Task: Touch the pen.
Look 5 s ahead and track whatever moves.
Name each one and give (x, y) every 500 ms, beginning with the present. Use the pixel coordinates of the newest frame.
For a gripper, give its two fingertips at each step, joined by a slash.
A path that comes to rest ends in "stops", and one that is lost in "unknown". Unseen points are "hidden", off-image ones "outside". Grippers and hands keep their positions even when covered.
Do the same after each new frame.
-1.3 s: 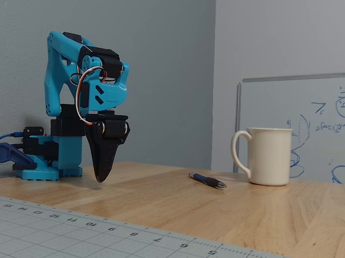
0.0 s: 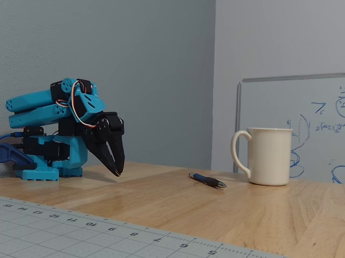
black robot gripper: (118, 176)/(120, 173) (123, 162)/(125, 159) (132, 145)/(134, 142) (158, 127)/(161, 124) (193, 134)/(196, 131) (207, 147)/(211, 145) (207, 166)/(211, 163) (208, 174)/(211, 172) (208, 175)/(211, 173) stops

